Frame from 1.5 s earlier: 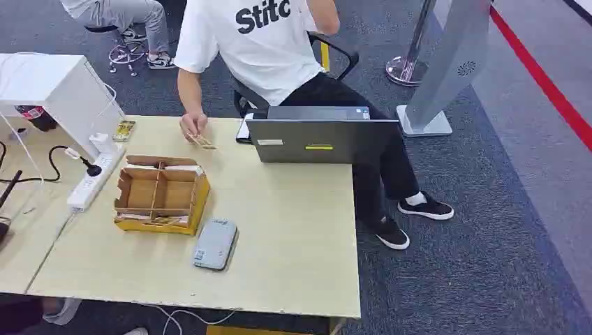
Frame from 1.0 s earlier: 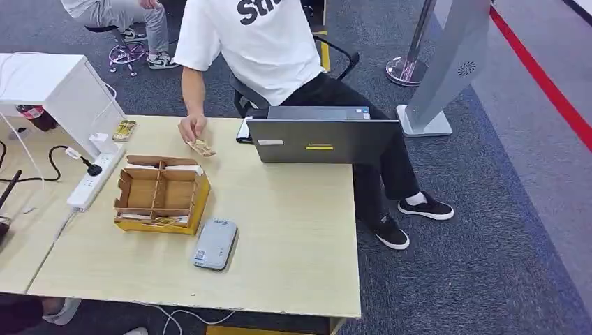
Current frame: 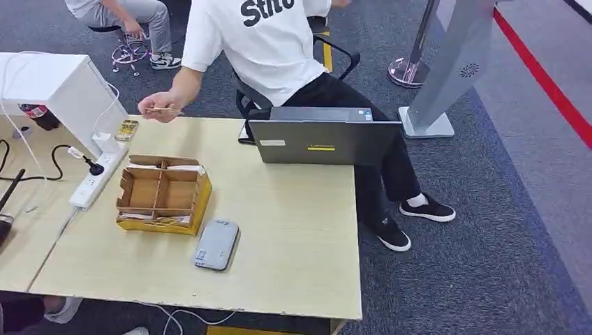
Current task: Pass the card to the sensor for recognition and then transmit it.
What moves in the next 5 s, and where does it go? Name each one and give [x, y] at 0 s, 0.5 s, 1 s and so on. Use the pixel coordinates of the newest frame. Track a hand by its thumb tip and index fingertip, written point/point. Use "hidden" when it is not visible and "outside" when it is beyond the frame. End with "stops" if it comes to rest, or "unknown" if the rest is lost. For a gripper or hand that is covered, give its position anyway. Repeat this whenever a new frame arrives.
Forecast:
yellow printed card: [165, 111] [143, 134] [121, 157] [104, 177] [106, 184] [108, 191] [109, 196] [93, 191] [95, 193] [143, 217] [194, 235]
robot hand: outside outside outside [86, 206]/[67, 179] [95, 209]/[64, 172] [104, 211]/[61, 165] [108, 212]/[56, 160] [92, 202]/[78, 179] [90, 199]/[91, 192] [156, 225]/[162, 217] [201, 240]/[208, 233]
human hand on the left: [148, 108]/[144, 115] [132, 129]/[126, 135] [116, 150]/[107, 155] [104, 168]/[93, 172] [107, 174]/[94, 178] [109, 180]/[95, 184] [110, 185]/[94, 189] [98, 180]/[85, 182] [90, 184]/[95, 186] [97, 172]/[96, 169] [96, 175]/[93, 170]

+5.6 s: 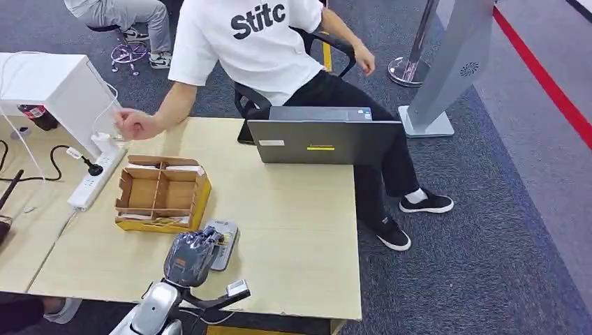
yellow printed card: [210, 241] [187, 195] [165, 149] [212, 147] [209, 158] stops
robot hand: [216, 245]/[222, 236] [174, 204]/[177, 195] [132, 162]/[132, 154] [129, 174]/[94, 132] [143, 209]/[115, 162] [162, 246]/[165, 198] [156, 237]/[164, 192] [156, 235]/[164, 191] [156, 236]/[164, 192] [158, 234]/[164, 197] [163, 228]/[166, 209]
human hand on the left: [118, 125]/[114, 114] [146, 131]/[136, 128] [173, 137]/[157, 143] [212, 145]/[209, 154] [211, 158]/[206, 164] [207, 157]/[203, 163] stops

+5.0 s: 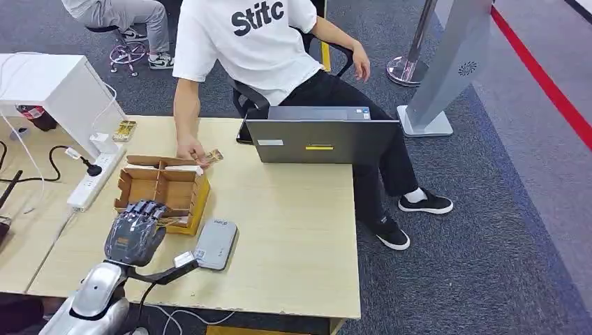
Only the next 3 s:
yellow printed card: [168, 221] [162, 219] [146, 202] [115, 168] [109, 149] [121, 150] [197, 153]
robot hand: [163, 228]/[166, 209] [162, 222]/[165, 211] [146, 203]/[149, 193] [108, 167]/[113, 159] [95, 158]/[100, 150] [103, 163]/[104, 149] [112, 180]/[58, 138]
human hand on the left: [204, 157]/[201, 164] [205, 158]/[202, 165] [181, 156]/[177, 163] [126, 155]/[124, 164] [117, 144]/[112, 151] [135, 145]/[126, 146] [194, 143]/[183, 155]
human hand on the right: [358, 73]/[363, 80] [358, 73]/[363, 80] [361, 73]/[366, 80] [368, 72]/[373, 78] [354, 68]/[357, 77] [349, 81]/[352, 89] [324, 51]/[322, 61]

